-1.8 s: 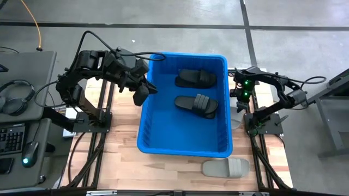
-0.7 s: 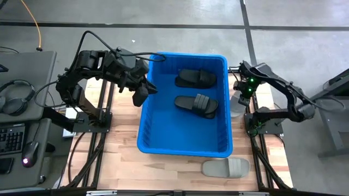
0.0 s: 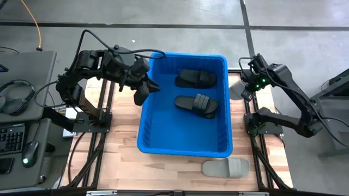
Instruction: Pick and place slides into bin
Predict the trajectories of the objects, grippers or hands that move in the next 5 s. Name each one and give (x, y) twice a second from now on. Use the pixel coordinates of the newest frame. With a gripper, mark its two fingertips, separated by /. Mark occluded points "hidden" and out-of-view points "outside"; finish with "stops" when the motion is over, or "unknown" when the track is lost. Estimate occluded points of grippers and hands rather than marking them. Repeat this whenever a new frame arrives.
light grey slide sandal: (248, 81) (252, 77) (242, 69) (232, 61) (218, 67) (203, 82) (191, 94) stops
robot's left gripper: (159, 87)/(160, 90) (162, 81)/(163, 85) (164, 77)/(165, 80) (172, 68)/(174, 70) (172, 68)/(173, 70) (173, 71)/(176, 78) (180, 82)/(183, 89) (178, 79)/(182, 88) (183, 86)/(188, 95) (186, 88)/(189, 95) (188, 90)/(189, 91)
robot's right gripper: (245, 89)/(245, 89) (250, 84)/(250, 84) (253, 67)/(253, 67) (233, 66)/(233, 66) (215, 81)/(215, 81) (206, 102)/(206, 102) (196, 106)/(196, 106) stops

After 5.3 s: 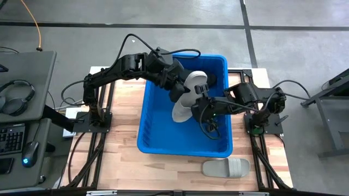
light grey slide sandal: (190, 96) (195, 83) (191, 61) (156, 29) (149, 44) (151, 45) (157, 47) (184, 34) (194, 58) (185, 76) (185, 76)
robot's left gripper: (188, 90)/(189, 91) (187, 84)/(188, 86) (190, 56)/(190, 57) (148, 26)/(147, 28) (139, 38)/(138, 41) (139, 39)/(138, 44) (147, 42)/(146, 47) (147, 33)/(148, 44) (130, 34)/(133, 46) (144, 57)/(146, 67) (149, 65)/(150, 74)
robot's right gripper: (193, 109)/(192, 106) (200, 94)/(202, 83) (218, 85)/(220, 76) (226, 72)/(226, 56) (201, 76)/(199, 57) (193, 72)/(192, 56) (193, 62)/(193, 61) (215, 48)/(215, 47) (218, 64)/(219, 64) (209, 77)/(209, 77) (209, 78)/(209, 78)

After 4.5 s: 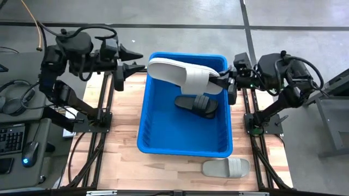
light grey slide sandal: (185, 76) (185, 76) (184, 79) (184, 78) (187, 79) (187, 99) (191, 117) (199, 126) stops
robot's left gripper: (144, 57)/(146, 67) (149, 65)/(150, 74) (156, 70)/(156, 77) (156, 72)/(156, 74) (160, 75)/(160, 76) (169, 93)/(170, 94) (177, 108)/(178, 108) (186, 115)/(187, 116) (188, 118)/(189, 118) (189, 116)/(190, 116) (191, 118)/(192, 119)
robot's right gripper: (209, 77)/(209, 77) (209, 78)/(209, 78) (208, 80)/(208, 80) (211, 79)/(212, 75) (250, 54)/(251, 44) (248, 65)/(247, 55) (252, 71)/(249, 60) (252, 72)/(249, 61) stops

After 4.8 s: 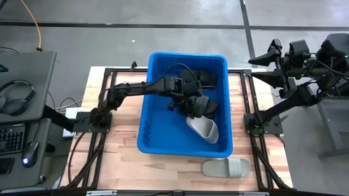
light grey slide sandal: (202, 127) (199, 127) (195, 127) (191, 129) (188, 129) (186, 129) (185, 130) (185, 130) (187, 131) (190, 133) (191, 133)
robot's left gripper: (191, 118)/(193, 118) (189, 119)/(191, 119) (185, 120)/(190, 121) (177, 120)/(187, 124) (171, 115)/(180, 121) (177, 120)/(185, 126) (182, 121)/(190, 127) (184, 124)/(193, 129) (187, 130)/(195, 135) (191, 131)/(196, 135) (193, 133)/(194, 133)

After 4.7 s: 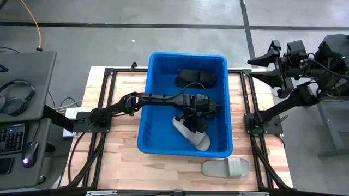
light grey slide sandal: (191, 133) (191, 133) (192, 133) (192, 133) (192, 133) (193, 133) (194, 133) (195, 132) (196, 129) (198, 126) (198, 124)
robot's left gripper: (192, 132)/(195, 133) (194, 131)/(194, 131) (196, 129)/(197, 129) (192, 124)/(200, 129) (192, 124)/(200, 129) (190, 129)/(197, 134) (195, 132)/(200, 135) (198, 133)/(198, 133) (198, 130)/(198, 130) (202, 124)/(202, 124) (202, 121)/(202, 121)

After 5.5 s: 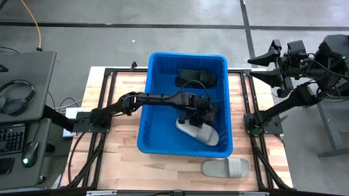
robot's left gripper: (201, 127)/(201, 127) (199, 129)/(202, 129) (202, 126)/(209, 126) (199, 108)/(202, 110) (173, 83)/(175, 86) (162, 81)/(163, 84) (161, 81)/(162, 83) (159, 77)/(160, 79) (157, 82)/(158, 84) (156, 84)/(157, 86) (156, 85)/(157, 87)
robot's right gripper: (250, 73)/(248, 62) (250, 73)/(248, 62) (253, 72)/(251, 61) (253, 82)/(253, 75) (254, 100)/(253, 96) (252, 118)/(252, 119) (248, 127)/(248, 127) (245, 147)/(246, 145) (241, 163)/(244, 161) (231, 180)/(234, 179) (227, 182)/(231, 182)

